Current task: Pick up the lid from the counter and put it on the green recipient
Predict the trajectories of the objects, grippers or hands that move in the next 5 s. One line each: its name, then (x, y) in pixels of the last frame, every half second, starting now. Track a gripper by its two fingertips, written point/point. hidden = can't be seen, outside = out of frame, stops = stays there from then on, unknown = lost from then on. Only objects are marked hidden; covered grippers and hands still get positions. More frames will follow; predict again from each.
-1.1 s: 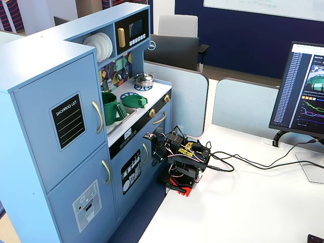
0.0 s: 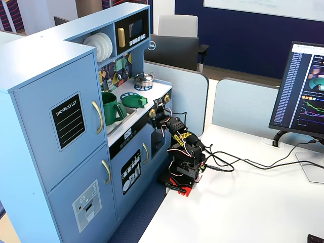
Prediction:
green lid: (134, 101) (134, 101) (134, 101) (134, 101) (133, 101) (126, 86) (112, 87) (107, 92) (106, 95) stops
black robot gripper: (147, 122)/(154, 128) (142, 110)/(150, 115) (136, 106)/(146, 109) (131, 103)/(142, 105) (136, 100)/(141, 102) (131, 87)/(135, 89) (119, 86)/(123, 89) (114, 90)/(117, 93) (112, 93)/(115, 95) (112, 94)/(116, 94) (112, 95)/(117, 93)

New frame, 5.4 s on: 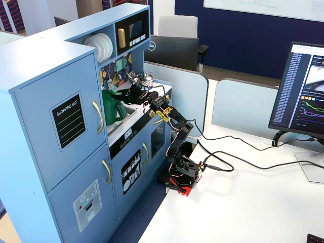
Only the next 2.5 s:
black robot gripper: (112, 96)/(117, 92) (122, 110)/(128, 107) (133, 124)/(139, 121) (143, 142)/(149, 139) (152, 165)/(154, 164) (152, 164)/(154, 163)

